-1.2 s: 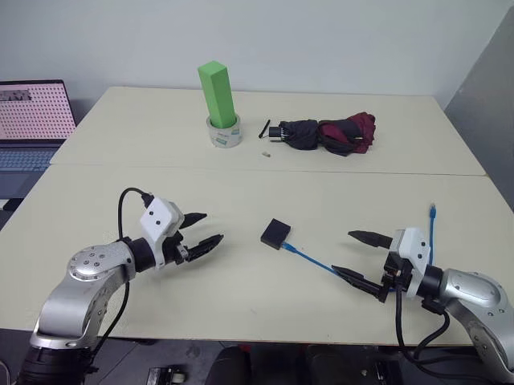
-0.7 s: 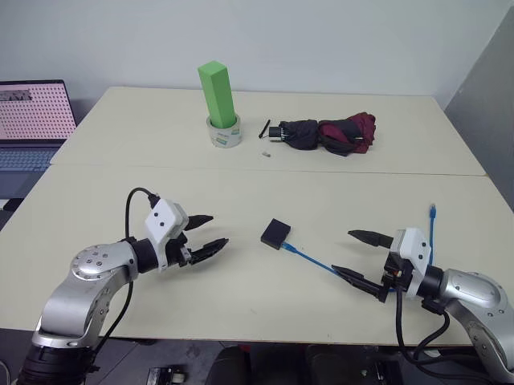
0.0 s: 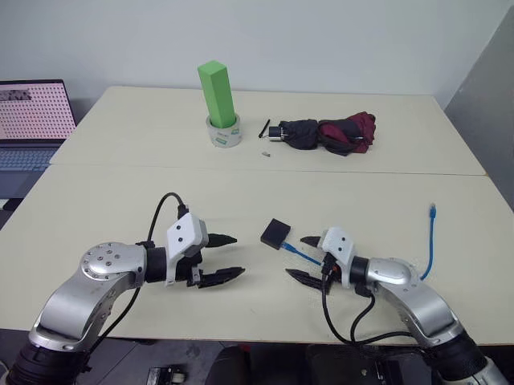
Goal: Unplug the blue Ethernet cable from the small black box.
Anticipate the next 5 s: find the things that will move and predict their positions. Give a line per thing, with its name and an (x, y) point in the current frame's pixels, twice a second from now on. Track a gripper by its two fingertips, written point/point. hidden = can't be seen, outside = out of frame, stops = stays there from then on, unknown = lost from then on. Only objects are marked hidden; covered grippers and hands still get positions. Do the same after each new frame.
small black box: (275, 233) (279, 232) (274, 230) (263, 227) (262, 226) (266, 231) (268, 233) (269, 234) (269, 237) (264, 240) (255, 233)
blue Ethernet cable: (377, 265) (380, 264) (380, 256) (376, 246) (376, 244) (377, 247) (378, 249) (378, 250) (379, 251) (386, 251) (408, 247)
left gripper: (237, 241)/(245, 269) (239, 236)/(248, 262) (248, 226)/(256, 248) (262, 218)/(266, 232) (264, 219)/(265, 227) (268, 224)/(269, 231) (271, 226)/(271, 233) (272, 227)/(272, 234) (273, 229)/(273, 237) (268, 232)/(267, 240) (259, 226)/(258, 233)
right gripper: (300, 240)/(285, 269) (295, 239)/(288, 254) (291, 235)/(290, 242) (283, 227)/(284, 235) (281, 225)/(283, 237) (287, 224)/(285, 244) (287, 228)/(284, 249) (285, 235)/(282, 251) (286, 240)/(285, 250) (300, 231)/(300, 238) (336, 206)/(334, 211)

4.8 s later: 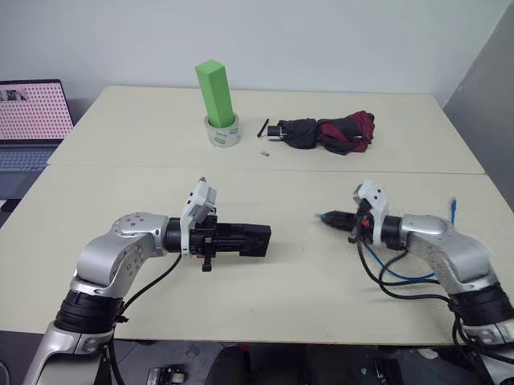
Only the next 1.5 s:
small black box: (255, 241) (255, 222) (202, 186) (190, 191)
blue Ethernet cable: (398, 250) (423, 242) stops
left gripper: (259, 233)/(258, 241) (259, 215)/(259, 222) (202, 178)/(210, 183) (186, 186)/(204, 194)
right gripper: (320, 214)/(320, 219) (358, 195)/(354, 199) (302, 197)/(293, 218) (292, 196)/(283, 217)

